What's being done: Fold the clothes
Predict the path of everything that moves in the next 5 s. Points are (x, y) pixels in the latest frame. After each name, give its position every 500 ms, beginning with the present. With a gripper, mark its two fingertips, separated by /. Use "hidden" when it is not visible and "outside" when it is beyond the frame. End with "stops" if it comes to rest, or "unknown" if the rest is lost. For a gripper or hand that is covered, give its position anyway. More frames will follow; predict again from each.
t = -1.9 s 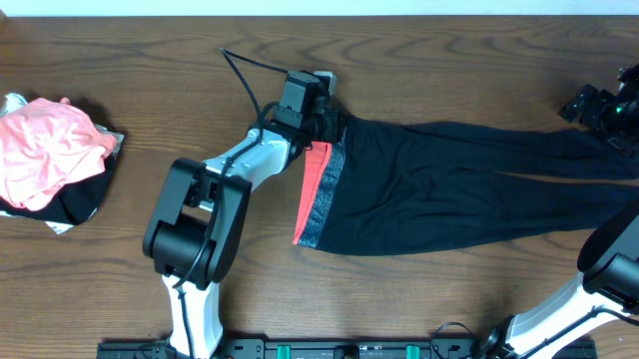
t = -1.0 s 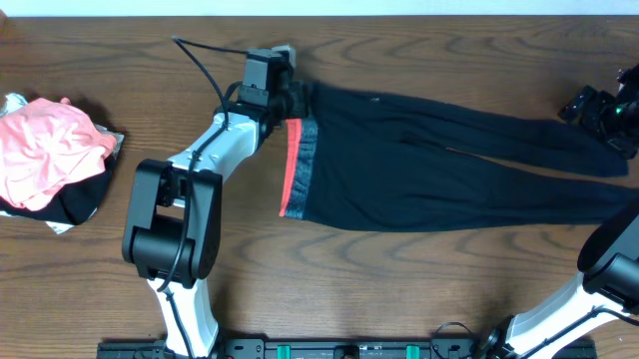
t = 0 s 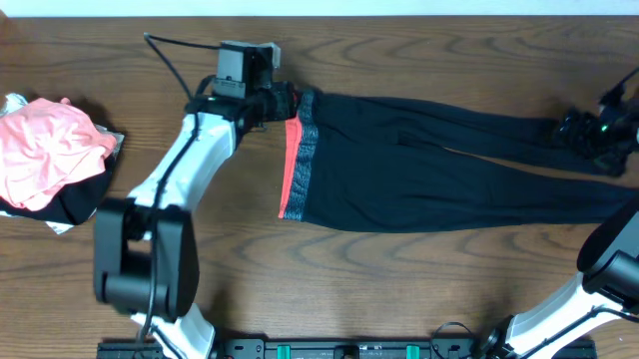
robot's left gripper: (281, 102)/(299, 101) (318, 163)/(327, 165) (313, 201)/(322, 204) (306, 243)/(316, 244) (310, 238)/(317, 239) (304, 181)/(310, 184) (284, 221)/(291, 223) (275, 247)/(277, 247) (284, 195)/(286, 196) (306, 190)/(307, 190) (295, 224)/(296, 224)
robot's right gripper: (542, 141)/(581, 164) (486, 173)/(521, 187) (468, 186)/(503, 196) (460, 215)/(499, 231) stops

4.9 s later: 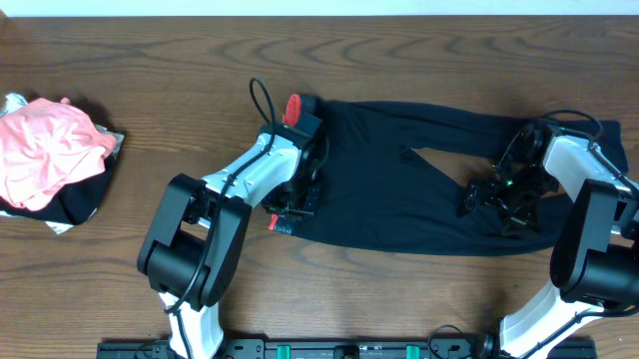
dark leggings with red waistband: (429, 179) (431, 173) (431, 170) (430, 169) (413, 175) (390, 183) (381, 182) (373, 181) stops
robot's left gripper: (297, 220)/(298, 220) (296, 226)/(296, 226) (307, 186)/(312, 188) (331, 181)/(336, 183) (308, 210)/(310, 211) (263, 203)/(264, 202) (254, 203)/(255, 203) (247, 154)/(264, 153) (227, 202)/(251, 199) (223, 217)/(249, 215) (223, 222)/(249, 220)
robot's right gripper: (458, 214)/(499, 232) (461, 189)/(500, 210) (463, 176)/(502, 195) (465, 175)/(505, 193) (476, 162)/(517, 180) (479, 161)/(520, 179) (497, 143)/(539, 161) (540, 135)/(582, 159) (558, 198)/(600, 232) (538, 214)/(574, 247) (541, 218)/(570, 245)

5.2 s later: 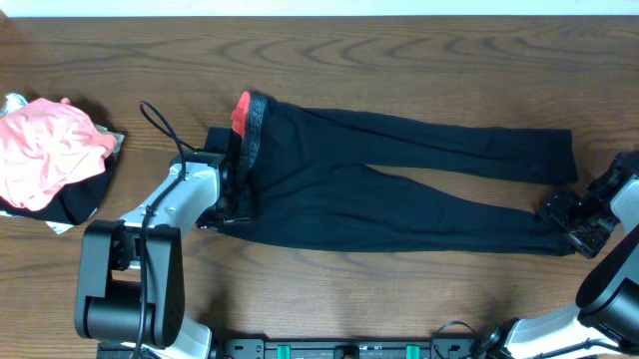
robot's left gripper: (217, 220)/(244, 218) (200, 202)/(232, 200) (193, 195)/(226, 195) (192, 189)/(224, 191) (196, 197)/(227, 196) (213, 203)/(221, 202) (214, 203)/(221, 203) (214, 203)/(222, 202) (214, 203)/(222, 203) (217, 206)/(220, 205) (218, 193)/(219, 193)
robot's right gripper: (540, 217)/(571, 245) (540, 216)/(571, 245) (540, 216)/(571, 245) (540, 216)/(571, 245) (540, 216)/(571, 245) (538, 217)/(570, 246) (537, 221)/(567, 250) (526, 222)/(555, 252) (524, 230)/(546, 254) (530, 243)/(530, 243) (538, 225)/(538, 225)

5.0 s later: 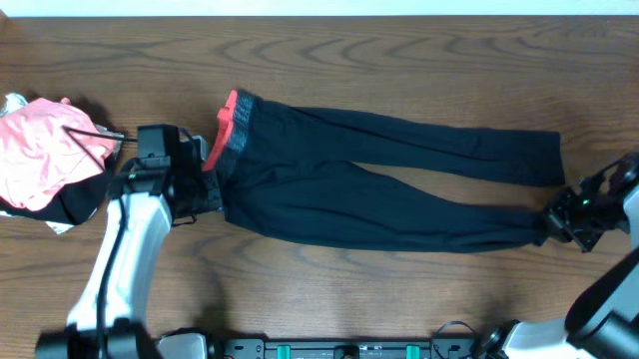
dark leggings with red waistband: (364, 177) (367, 184) (371, 182) (368, 170) (362, 160) stops
robot's left gripper: (218, 193)/(219, 193) (207, 195)/(208, 195) (191, 193)/(193, 193) (184, 172)/(188, 171) (188, 148)/(192, 147) (191, 155)/(195, 154) stops
robot's right gripper: (538, 225)/(538, 225) (566, 218)/(566, 218) (586, 226)/(586, 226) (586, 183)/(586, 183) (561, 148)/(566, 152) (546, 162)/(553, 168) (536, 176)/(546, 185) (524, 177)/(528, 181) (522, 178)/(522, 178) (557, 137)/(557, 137) (553, 127)/(553, 127)

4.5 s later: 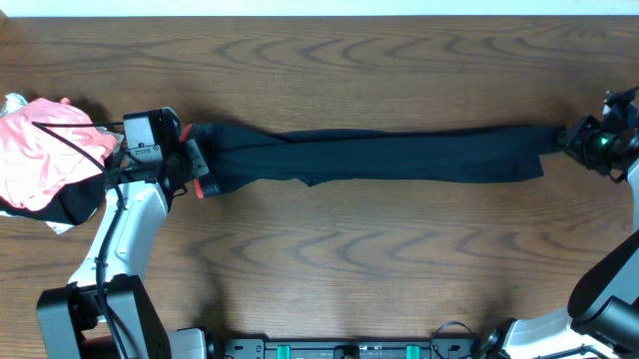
robot's left gripper: (192, 158)/(195, 157) (192, 158)/(196, 157) (183, 163)/(204, 155) (181, 148)/(188, 146) (247, 136)/(249, 136) (240, 159)/(243, 159) (223, 163)/(239, 160) (217, 164)/(237, 158) (191, 153)/(219, 146) (181, 160)/(212, 151) (184, 169)/(215, 160)
robot's right gripper: (559, 135)/(559, 135) (551, 129)/(551, 129) (543, 156)/(550, 161) (555, 151)/(557, 152) (485, 120)/(485, 120) (475, 148)/(475, 148) (498, 153)/(498, 153) (505, 155)/(505, 155) (506, 155)/(506, 155) (509, 156)/(509, 156) (507, 154)/(520, 160)

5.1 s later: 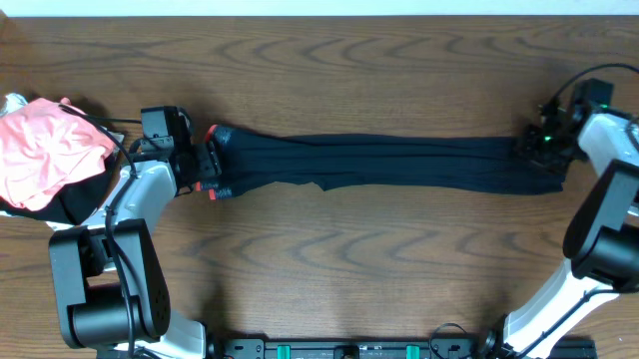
dark leggings with red waistband: (374, 162) (374, 162) (374, 162) (373, 162) (385, 162) (410, 163) (413, 163) (393, 163) (382, 163) (369, 163) (351, 163)
robot's right gripper: (511, 153)/(529, 161) (567, 147)/(602, 173) (539, 169)/(565, 195) (528, 157)/(548, 177) (534, 171)/(534, 171) (605, 152)/(605, 152) (588, 137)/(588, 137) (480, 136)/(480, 136) (422, 157)/(422, 157) (403, 173)/(403, 173) (367, 171)/(367, 171)

